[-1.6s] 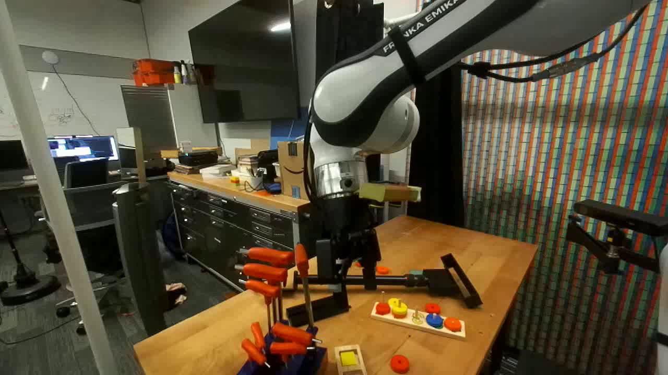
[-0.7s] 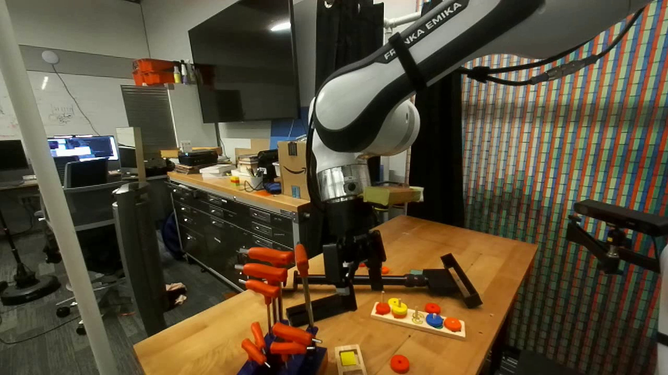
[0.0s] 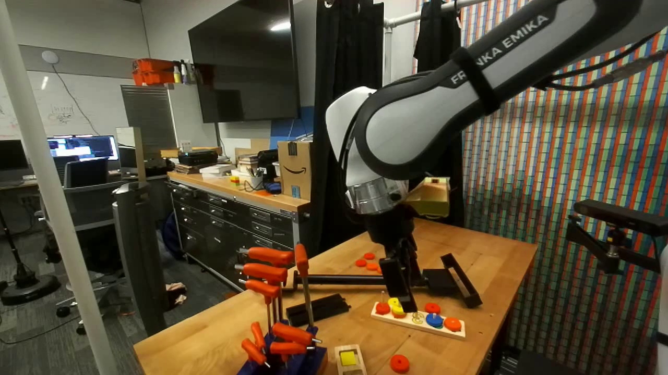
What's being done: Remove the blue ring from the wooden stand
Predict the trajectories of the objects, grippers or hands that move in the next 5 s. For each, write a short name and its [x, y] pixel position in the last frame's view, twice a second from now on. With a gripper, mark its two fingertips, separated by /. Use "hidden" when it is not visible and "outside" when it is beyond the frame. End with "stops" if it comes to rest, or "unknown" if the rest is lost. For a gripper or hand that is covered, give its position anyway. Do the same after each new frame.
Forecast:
gripper: [415, 278]/[410, 308] [430, 278]/[439, 311] [426, 272]/[440, 300] [435, 264]/[448, 286] [448, 272]/[462, 292] [451, 279]/[468, 298] [444, 284]/[465, 304] [434, 288]/[457, 309] [432, 290]/[454, 311] [429, 291]/[450, 314] [428, 292]/[446, 315]

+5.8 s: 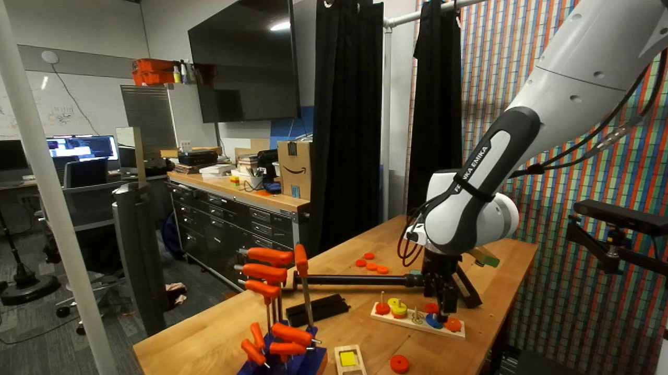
blue ring: [434, 320] [434, 320] [434, 320] [432, 320] [429, 317] [425, 315] [421, 316] [415, 319] [405, 328] [407, 335] [401, 318]
gripper: [428, 297]/[442, 320] [428, 303]/[441, 327] [426, 305]/[440, 330] [424, 306]/[438, 330] [424, 310]/[434, 328] [422, 309]/[429, 321] [421, 311]/[428, 323] [416, 310]/[424, 322] [404, 319]/[414, 333] [404, 328]/[416, 342] [399, 313]/[410, 324]

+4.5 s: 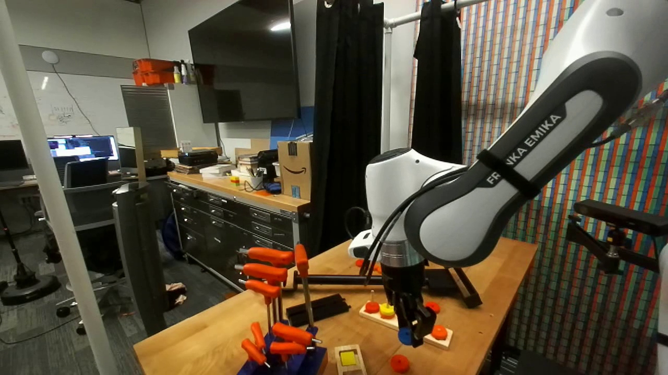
blue ring: [407, 335] [400, 317] [383, 312] [365, 316] [372, 340] stops
gripper: [404, 328]/[416, 342] [398, 312]/[409, 322] [380, 307]/[390, 316] [362, 310]/[372, 319] [354, 306]/[374, 322] [353, 306]/[375, 322] [365, 285]/[383, 301] [404, 251]/[416, 273] [487, 182]/[514, 202] [575, 120]/[626, 133] [612, 106]/outside

